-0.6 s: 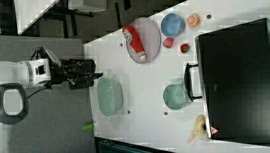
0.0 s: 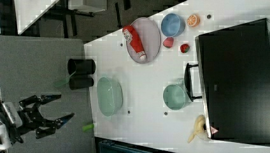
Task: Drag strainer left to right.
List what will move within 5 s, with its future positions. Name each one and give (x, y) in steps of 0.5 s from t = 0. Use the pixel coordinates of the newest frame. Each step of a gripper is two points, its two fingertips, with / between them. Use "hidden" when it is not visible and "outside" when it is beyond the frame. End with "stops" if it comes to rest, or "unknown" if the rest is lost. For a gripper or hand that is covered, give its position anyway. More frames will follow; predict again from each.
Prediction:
green oval strainer: (110, 96) (110, 96) (110, 96) (110, 96) (110, 96) (111, 96) (113, 95) (117, 94) (126, 93) (136, 91) (143, 90)
black robot gripper: (61, 96)/(74, 114) (72, 96)/(81, 112) (83, 96)/(88, 110) (97, 92)/(100, 106) (112, 87)/(113, 101) (114, 88)/(115, 103) (116, 87)/(117, 102) (120, 85)/(122, 101) (130, 83)/(132, 101) (140, 82)/(142, 101) (150, 79)/(151, 99)

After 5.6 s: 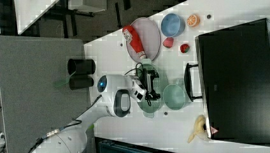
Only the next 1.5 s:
black robot gripper: (159, 76)/(160, 97) (132, 73)/(138, 89) (104, 66)/(110, 81) (82, 58)/(88, 74)

